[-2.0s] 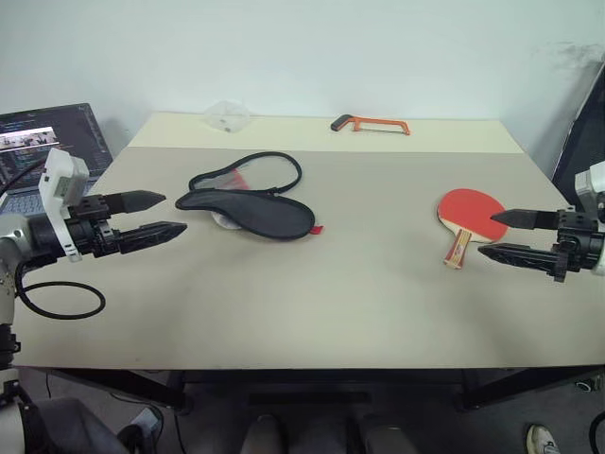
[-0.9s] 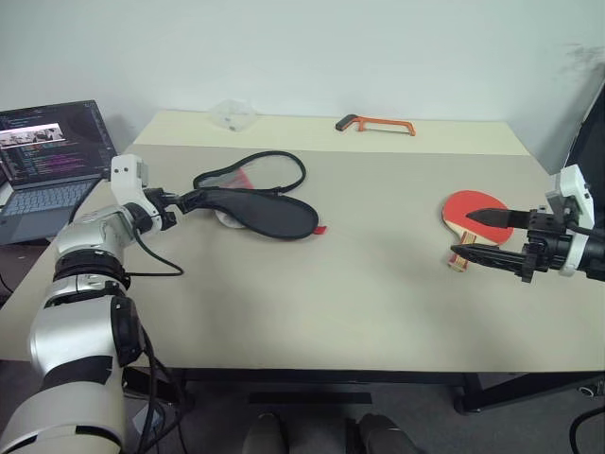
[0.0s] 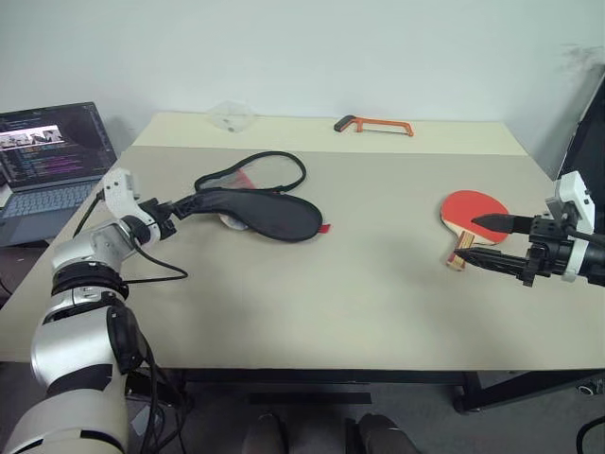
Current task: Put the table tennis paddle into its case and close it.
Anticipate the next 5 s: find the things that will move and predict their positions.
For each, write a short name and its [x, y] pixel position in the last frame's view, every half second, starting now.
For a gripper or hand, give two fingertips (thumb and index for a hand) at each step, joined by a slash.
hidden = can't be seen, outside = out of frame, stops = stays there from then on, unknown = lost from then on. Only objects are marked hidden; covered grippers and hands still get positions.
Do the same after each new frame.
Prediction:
black and red paddle case: [259, 197] [264, 197] [264, 199] [282, 200] [309, 202] [322, 200] [318, 196] [307, 198] [304, 203] [308, 203] [322, 204]
white plush keychain: [236, 214] [240, 214] [241, 214] [254, 214] [275, 217] [285, 224] [283, 222] [272, 222] [276, 218] [281, 217] [290, 216]
left gripper: [194, 201]/[206, 201] [216, 200]/[227, 201] [229, 200]/[240, 204] [264, 202]/[275, 208] [309, 213]/[320, 219] [336, 220]/[348, 226] [348, 226]/[362, 230] [273, 238]/[290, 249] [246, 206]/[260, 209] [258, 201]/[270, 203] [283, 210]/[294, 213]

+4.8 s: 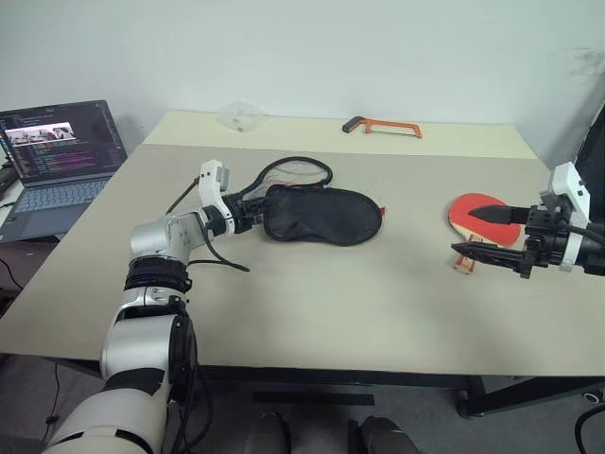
black and red paddle case: [313, 203] [337, 204] [342, 202] [347, 200] [350, 201] [352, 202] [352, 202] [353, 202] [370, 195] [370, 198] [377, 199]
white plush keychain: [285, 217] [296, 216] [300, 214] [302, 212] [302, 212] [302, 212] [304, 209] [304, 206] [304, 206] [307, 206] [310, 206]
left gripper: [263, 202]/[274, 204] [314, 221]/[324, 225] [332, 220]/[343, 226] [346, 223]/[357, 230] [349, 229]/[361, 233] [340, 236]/[357, 240] [330, 223]/[344, 226] [326, 213]/[337, 215] [334, 197]/[342, 201] [336, 209]/[344, 214] [346, 213]/[355, 218]

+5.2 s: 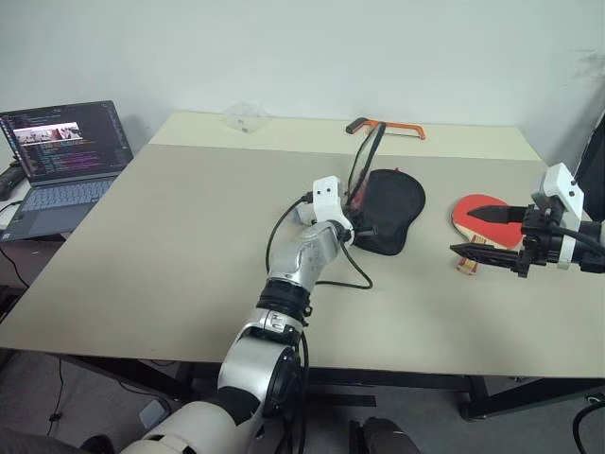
red table tennis paddle: [480, 224] [480, 224] [480, 224] [480, 224] [480, 224] [480, 224] [480, 224] [480, 223] [470, 202] [431, 162] [387, 188]
black and red paddle case: [381, 199] [389, 181] [396, 190] [384, 199] [365, 207] [362, 207] [363, 208] [358, 207] [355, 207] [348, 206] [351, 205]
white plush keychain: [311, 206] [311, 206] [311, 206] [311, 206] [311, 206] [311, 206] [310, 206] [306, 206] [304, 206] stops
left gripper: [353, 213]/[362, 218] [375, 182]/[385, 185] [379, 193]/[388, 198] [361, 213]/[372, 218] [355, 220]/[372, 224] [325, 225]/[346, 233] [283, 228]/[312, 242] stops
right gripper: [466, 214]/[449, 247] [466, 216]/[449, 250] [464, 216]/[447, 249] [453, 219]/[437, 251] [455, 217]/[437, 245] [480, 216]/[448, 224] [491, 231]/[462, 232] [476, 241]/[449, 240] [466, 222]/[452, 220] [433, 186]/[419, 184] [396, 208]/[382, 207]

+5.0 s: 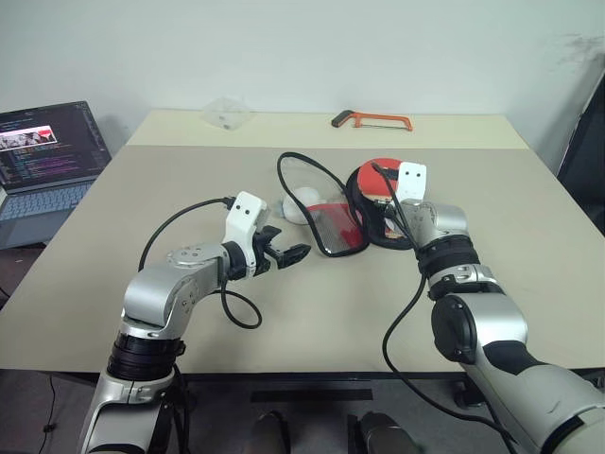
red table tennis paddle: [387, 188] [383, 196] [386, 196] [390, 196] [395, 197] [386, 196] [390, 197] [385, 197] [377, 196] [371, 196] [368, 196]
black and red paddle case: [351, 205] [351, 205] [353, 205] [358, 205] [372, 203] [386, 201] [390, 202] [385, 202] [377, 202] [371, 201] [369, 201]
left gripper: [282, 231]/[311, 247] [284, 228]/[314, 244] [280, 219]/[310, 234] [295, 219]/[317, 238] [320, 201]/[334, 209] [377, 188]/[389, 196] [293, 191]/[312, 213] [280, 215]/[303, 244] [275, 221]/[298, 249] stops
right gripper: [396, 208]/[382, 207] [399, 217]/[374, 216] [414, 184]/[381, 184] [463, 209]/[438, 238] [461, 201]/[435, 234] [478, 181]/[444, 202] [430, 207]/[423, 202] [411, 222]/[404, 216] [398, 224]/[391, 217] [385, 230]/[380, 223] [380, 232]/[375, 227]

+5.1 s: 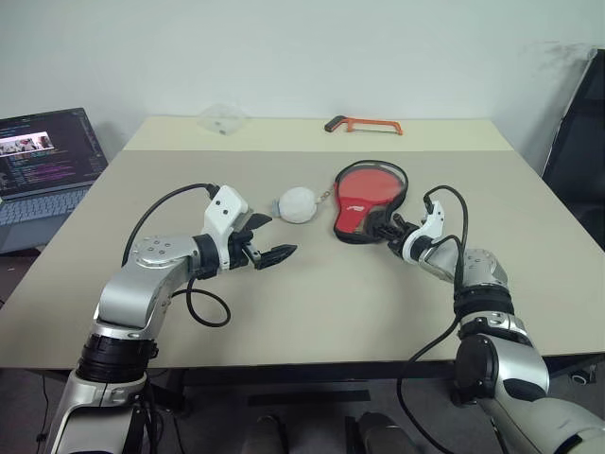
red table tennis paddle: [368, 196] [353, 236] [344, 280] [345, 286] [356, 285] stops
black and red paddle case: [369, 201] [354, 241] [345, 286] [345, 293] [357, 295] stops
white plush keychain: [295, 204] [294, 206] [297, 210] [297, 215] [311, 214] [312, 213] [312, 212] [315, 211] [327, 193] [338, 176] [344, 190]
white VR controller: hidden hidden hidden hidden hidden hidden hidden hidden hidden [68, 125] [39, 147]
left gripper: [273, 219]/[297, 247] [274, 221]/[298, 249] [271, 221]/[293, 250] [268, 221]/[291, 249] [264, 218]/[288, 245] [280, 216]/[302, 239] [297, 214]/[315, 233] [312, 211]/[326, 227] [322, 192]/[339, 207] [333, 173]/[352, 186] [337, 184]/[356, 203]
right gripper: [379, 232]/[374, 227] [363, 282]/[360, 272] [363, 336]/[361, 328] [370, 340]/[366, 339] [429, 316]/[414, 345] [401, 293]/[384, 314] [373, 271]/[355, 284] [351, 253]/[330, 259] [338, 267]/[321, 273] [325, 281]/[312, 288] [322, 280]/[308, 288]
human hand: outside outside outside outside outside outside outside outside outside [89, 127]/[73, 96] [63, 151]/[46, 125]

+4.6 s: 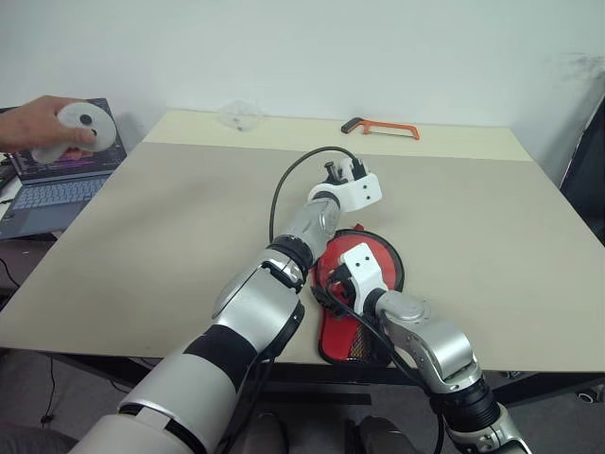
white plush keychain: [347, 174] [343, 194] [340, 208] [340, 212] [338, 212] [338, 212] [337, 212] [334, 212] [332, 212] [331, 212] [346, 207]
white VR controller: [78, 131] [30, 151] [1, 163] hidden hidden hidden hidden [1, 189] [7, 188] [13, 188] [35, 184]
left gripper: [340, 171]/[359, 184] [337, 188]/[355, 208] [335, 192]/[351, 220] [332, 202]/[347, 234] [322, 251]/[344, 279] [326, 252]/[350, 275] [331, 251]/[355, 275] [344, 249]/[370, 272] [346, 254]/[369, 274] [348, 259]/[368, 276] [349, 259]/[369, 276]
right gripper: [324, 281]/[311, 288] [321, 280]/[307, 287] [330, 278]/[311, 291] [359, 250]/[333, 275] [390, 188]/[367, 214] [360, 179]/[337, 201] [346, 195]/[327, 212] [339, 200]/[321, 217] [336, 202]/[318, 217] [334, 205]/[318, 218] [349, 202]/[335, 214]
human hand: [95, 138]/[87, 103] [55, 155]/[36, 130] [31, 165]/[5, 147] outside outside outside [2, 176]/[16, 183] [2, 180]/[21, 185] [2, 176]/[31, 185] [3, 174]/[42, 187] [15, 164]/[64, 183]

